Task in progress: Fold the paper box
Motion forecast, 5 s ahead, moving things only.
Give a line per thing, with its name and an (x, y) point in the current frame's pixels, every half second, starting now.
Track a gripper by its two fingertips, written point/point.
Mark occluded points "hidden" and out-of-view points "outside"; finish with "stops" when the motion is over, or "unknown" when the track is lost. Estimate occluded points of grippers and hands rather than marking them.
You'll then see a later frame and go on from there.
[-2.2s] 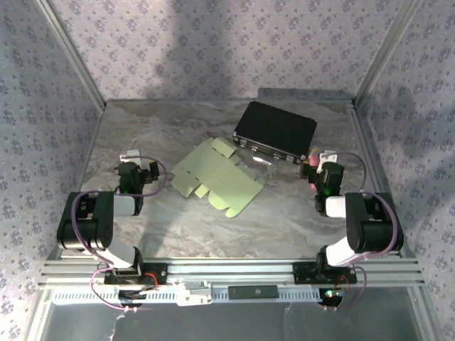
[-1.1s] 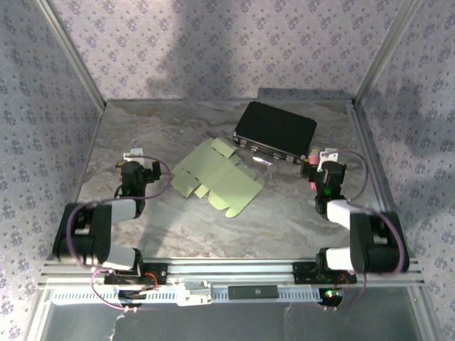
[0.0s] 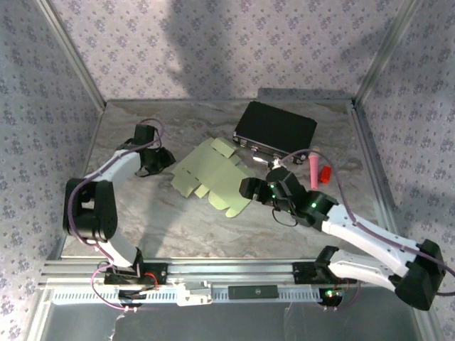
light green paper box: (217, 177) (217, 178) (222, 185) (225, 190) (225, 189) (224, 188) (223, 187) (223, 186) (219, 183) (212, 183) (202, 187)
robot's left gripper: (167, 166)/(173, 163) (179, 181)/(184, 178) (187, 199)/(191, 196) (177, 184)/(182, 178) (183, 196)/(187, 192) (187, 201)/(190, 197) (185, 199)/(189, 194) (168, 180)/(175, 168) (176, 175)/(177, 155) (189, 174)/(187, 155) (179, 158)/(179, 158)
robot's right gripper: (243, 185)/(261, 191) (253, 185)/(267, 195) (240, 191)/(254, 200) (218, 205)/(230, 211) (207, 210)/(215, 216) (204, 209)/(210, 214) (206, 211)/(206, 211) (204, 190)/(204, 190) (216, 184)/(216, 185) (213, 187)/(213, 187) (212, 182)/(218, 188)

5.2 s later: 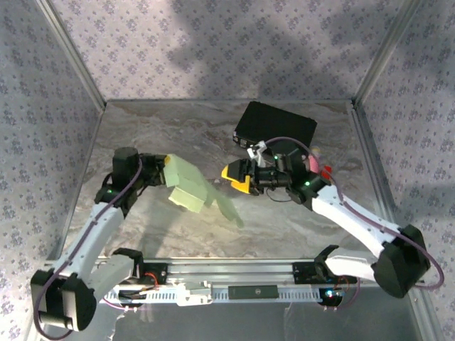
light green paper box: (198, 188) (198, 198) (193, 181) (193, 167) (194, 167) (198, 166) (205, 165) (211, 162) (225, 159) (244, 163) (247, 164)
robot's left gripper: (169, 160)/(169, 159) (172, 158)/(172, 157) (173, 148)/(173, 147) (180, 150)/(180, 150) (179, 151)/(179, 150) (178, 146)/(178, 145) (183, 150)/(183, 150) (183, 151)/(182, 150) (174, 156)/(173, 132) (175, 170)/(178, 149) (200, 188)/(214, 197)
robot's right gripper: (222, 175)/(231, 185) (211, 191)/(220, 202) (205, 188)/(206, 206) (207, 171)/(204, 188) (208, 172)/(205, 193) (218, 182)/(216, 202) (224, 165)/(216, 184) (239, 162)/(236, 166) (248, 165)/(248, 165) (255, 159)/(255, 160) (261, 155)/(261, 156)

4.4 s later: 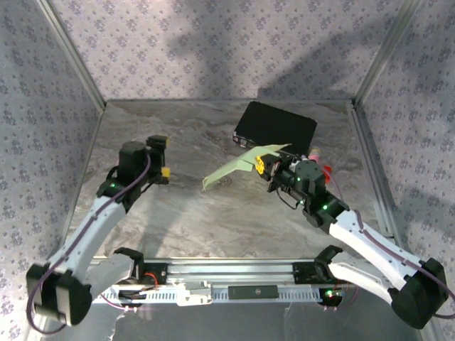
light green paper box: (243, 163) (247, 163) (249, 164) (251, 163) (244, 143) (233, 154) (231, 185) (233, 193) (235, 195) stops
robot's left gripper: (168, 168)/(167, 142) (193, 181)/(205, 183) (197, 177)/(217, 197) (212, 166)/(221, 173) (217, 157)/(217, 158) (207, 161)/(208, 161) (206, 176)/(206, 176) (208, 179)/(209, 179) (213, 178)/(213, 178) (214, 179)/(214, 179) (211, 172)/(218, 182)
robot's right gripper: (256, 158)/(256, 159) (261, 155)/(260, 156) (262, 154)/(262, 155) (263, 155)/(262, 155) (278, 133)/(276, 152) (267, 142)/(274, 163) (264, 146)/(272, 163) (245, 166)/(250, 175) (233, 157)/(238, 169) (230, 159)/(233, 166) (232, 164)/(232, 164)

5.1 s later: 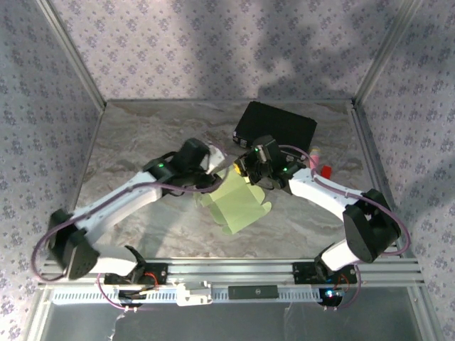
light green paper box: (233, 198) (235, 198) (235, 198) (236, 198) (237, 198) (234, 200) (235, 198) (236, 192) (237, 185) (239, 184) (241, 185)
robot's left gripper: (207, 169)/(218, 180) (201, 178)/(209, 173) (208, 179)/(215, 172) (207, 180)/(214, 173) (206, 184)/(213, 174) (208, 183)/(214, 175) (195, 179)/(203, 170) (185, 191)/(185, 190) (207, 184)/(208, 182) (211, 179)/(213, 175) (220, 184)/(223, 180)
robot's right gripper: (235, 165)/(235, 165) (237, 163)/(237, 163) (237, 163)/(237, 163) (237, 166)/(237, 166) (237, 165)/(237, 165) (236, 167)/(236, 167) (239, 166)/(239, 166) (253, 158)/(253, 159) (259, 153)/(259, 154) (262, 152)/(262, 153) (263, 151)/(263, 152)

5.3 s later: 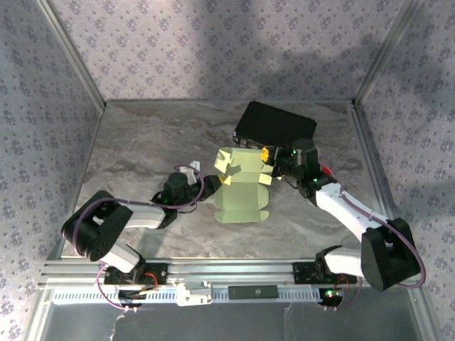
light green paper box: (242, 185) (241, 188) (240, 193) (247, 193) (253, 193) (255, 194) (256, 193) (247, 189) (242, 189) stops
robot's left gripper: (219, 184)/(223, 180) (204, 195)/(212, 191) (178, 198)/(186, 194) (189, 200)/(196, 199) (201, 200)/(209, 202) (211, 201)/(220, 204) (218, 201)/(226, 205) (208, 190)/(217, 194) (201, 189)/(211, 193) (204, 192)/(213, 196) (206, 192)/(214, 195)
robot's right gripper: (262, 151)/(262, 152) (255, 157)/(255, 158) (243, 160)/(243, 160) (242, 162)/(242, 162) (246, 165)/(247, 166) (246, 166)/(246, 167) (246, 165)/(246, 165) (233, 160)/(233, 160) stops

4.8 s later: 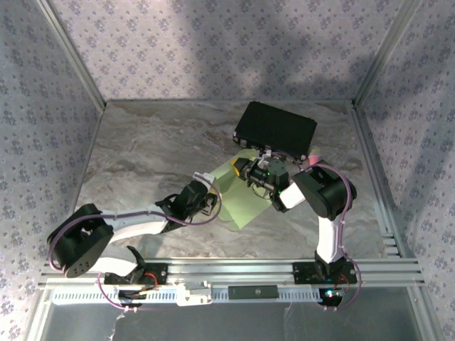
light green paper box: (242, 189) (241, 188) (240, 187) (240, 187) (239, 186) (238, 185) (238, 184) (236, 185) (234, 187) (228, 181) (227, 182)
robot's left gripper: (207, 192)/(214, 195) (205, 192)/(214, 195) (205, 187)/(213, 189) (205, 185)/(210, 186) (206, 183)/(208, 183) (207, 181)/(208, 181) (206, 180)/(208, 180) (204, 181)/(209, 181) (205, 180)/(206, 180) (204, 167)/(205, 167) (206, 168)/(208, 169)
robot's right gripper: (230, 162)/(230, 162) (230, 162)/(230, 163) (230, 162)/(230, 163) (230, 161)/(230, 162) (231, 160)/(231, 160) (232, 159)/(232, 160) (232, 159)/(232, 159) (231, 160)/(231, 160) (231, 159)/(231, 160) (241, 135)/(245, 148) (265, 149)/(277, 158)

